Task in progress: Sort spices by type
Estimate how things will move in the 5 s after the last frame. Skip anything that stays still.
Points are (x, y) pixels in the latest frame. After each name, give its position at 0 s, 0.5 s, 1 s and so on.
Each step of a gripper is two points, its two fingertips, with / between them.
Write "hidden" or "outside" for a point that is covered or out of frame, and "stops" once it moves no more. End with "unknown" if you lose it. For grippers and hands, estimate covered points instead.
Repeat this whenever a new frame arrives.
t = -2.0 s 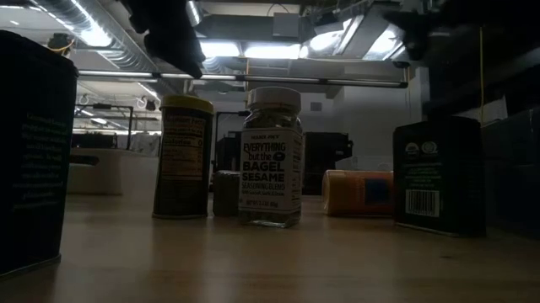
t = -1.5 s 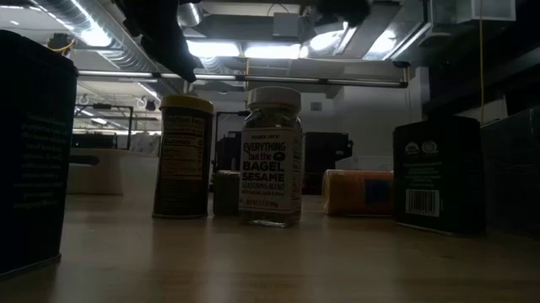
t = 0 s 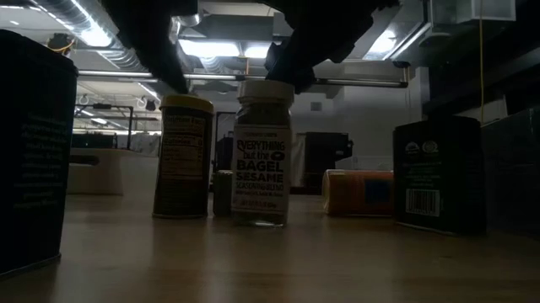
bagel seasoning jar with white lid: (263, 154) (256, 156) (254, 157) (254, 157) (254, 157) (255, 156) (257, 156) (257, 156) (257, 156) (278, 128) (314, 81)
robot's left gripper: (187, 94)/(185, 87) (184, 105)/(183, 98) (184, 105)/(183, 99) (184, 105)/(183, 99) (183, 105)/(182, 99) (183, 104)/(182, 97) (182, 103)/(179, 95) (182, 103)/(179, 95) (181, 103)/(179, 95) (183, 102)/(181, 93) (185, 100)/(183, 90)
robot's right gripper: (273, 84)/(257, 110) (262, 87)/(253, 108) (252, 79)/(254, 108) (244, 64)/(257, 92) (244, 62)/(262, 86) (239, 85)/(258, 103) (229, 74)/(250, 96) (231, 74)/(254, 98) (235, 110)/(259, 125) (234, 115)/(253, 127) (291, 49)/(301, 66)

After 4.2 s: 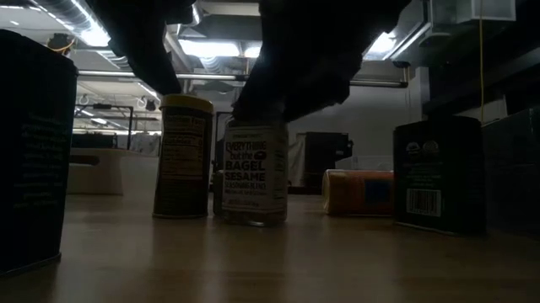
bagel seasoning jar with white lid: (256, 156) (292, 109) (328, 69) (355, 69) (368, 88) (366, 118) (363, 149) (362, 168) stops
robot's left gripper: (181, 103)/(179, 95) (184, 101)/(182, 92) (187, 98)/(187, 87) (210, 79)/(211, 63) (220, 69)/(222, 50) (222, 66)/(224, 46) stops
robot's right gripper: (234, 116)/(257, 129) (243, 99)/(260, 113) (315, 38)/(324, 51) (351, 55)/(362, 58) (357, 78)/(367, 76) (358, 98)/(368, 97) (348, 139)/(360, 140) (352, 154)/(365, 155) (350, 157)/(365, 157) (352, 141)/(366, 143) (336, 100)/(348, 108)

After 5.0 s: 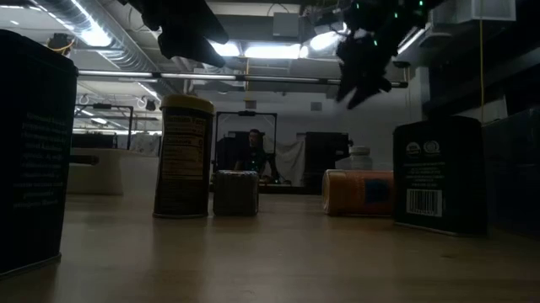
spice canister with yellow lid: (183, 157) (183, 157) (183, 157) (183, 157) (183, 157) (183, 157) (183, 157) (184, 157) (190, 151) (205, 119) (221, 87)
robot's left gripper: (224, 64)/(227, 44) (224, 64)/(227, 44) (223, 65)/(224, 45) (221, 62)/(217, 44) (218, 64)/(212, 47) (208, 69)/(199, 53) (193, 73)/(181, 56) (160, 109)/(147, 98) (182, 142)/(174, 144) (191, 144)/(185, 143) (181, 118)/(173, 114)
robot's right gripper: (336, 100)/(348, 108) (311, 45)/(316, 65) (290, 9)/(291, 37) (210, 48)/(223, 70) (188, 82)/(206, 97) (188, 89)/(206, 101) (191, 100)/(209, 111) (192, 121)/(209, 128) (186, 144)/(205, 146) (181, 138)/(199, 143) (188, 101)/(202, 112)

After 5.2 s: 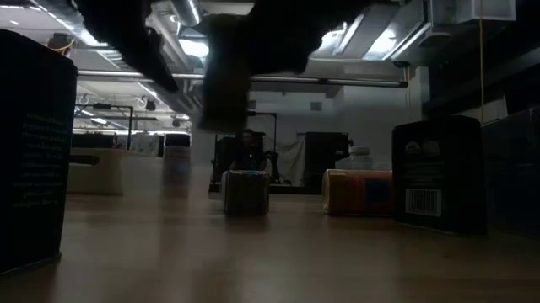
spice canister with yellow lid: (227, 74) (329, 42) (392, 67) hidden hidden hidden hidden hidden hidden hidden hidden
robot's left gripper: (177, 92)/(170, 82) (178, 71)/(171, 58) (179, 71)/(171, 58) (179, 71)/(171, 58) (179, 71)/(171, 58) (179, 71)/(172, 58) (179, 70)/(171, 58) (180, 70)/(172, 57) (181, 53)/(175, 43) (172, 57)/(164, 49) (170, 67)/(163, 58)
robot's right gripper: (216, 58)/(226, 74) (324, 26)/(331, 35) (395, 75)/(405, 72) (417, 131)/(430, 126) (406, 163)/(421, 164) (407, 169)/(422, 170) (411, 171)/(434, 171) (431, 153)/(455, 154) (413, 128)/(438, 138) (347, 58)/(362, 89) (281, 53)/(300, 92)

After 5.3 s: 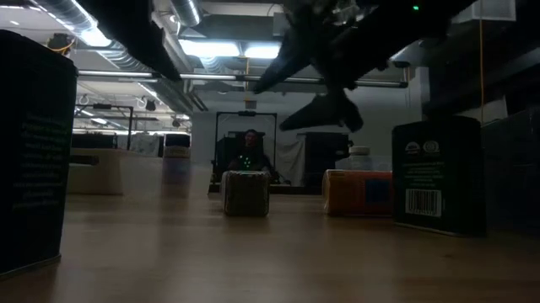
square glass jar of green herbs: (246, 193) (246, 193) (247, 193) (258, 193) (258, 173) (243, 121) (293, 59) (355, 37) (400, 30) (363, 49) (323, 23)
robot's left gripper: (179, 80)/(174, 73) (184, 119)/(176, 124) (182, 122)/(173, 127) (178, 123)/(167, 129) (157, 116)/(144, 123) (151, 63)/(142, 53) (152, 53)/(145, 40) (154, 52)/(148, 41) (158, 50)/(156, 37) (236, 33)/(248, 17) (288, 21)/outside
robot's right gripper: (253, 90)/(279, 126) (216, 125)/(257, 146) (219, 160)/(262, 175) (216, 190)/(260, 203) (219, 189)/(247, 196) (184, 119)/(210, 129) (251, 73)/(270, 77) (308, 44)/(321, 49) (388, 48)/(405, 50) (326, 35)/(339, 54) outside/(304, 22)

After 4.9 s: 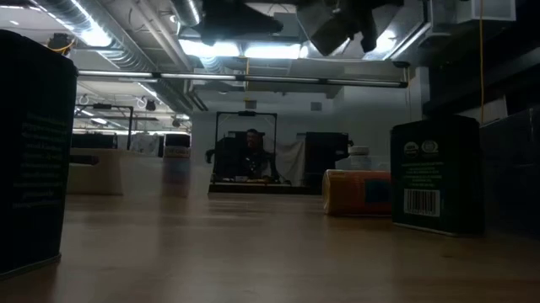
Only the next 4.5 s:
square glass jar of green herbs: (325, 25) (314, 17) (309, 19) (293, 17) (287, 26) (284, 34) (283, 44) (285, 48) (324, 71) (372, 99)
robot's left gripper: (282, 26)/outside (284, 28)/outside (284, 26)/outside (283, 30)/(305, 0) (282, 36)/(301, 16) (280, 48)/(297, 36) (274, 61)/(290, 53) (275, 61)/(292, 53) (269, 41)/(285, 36) (240, 49)/(257, 48)
robot's right gripper: (296, 2)/(308, 25) outside/(299, 14) outside/(297, 16) outside/(287, 13) outside/(285, 16) outside/(282, 23) (267, 8)/(279, 31) (269, 13)/(282, 35) (297, 29)/(314, 41) (354, 60)/(371, 65)

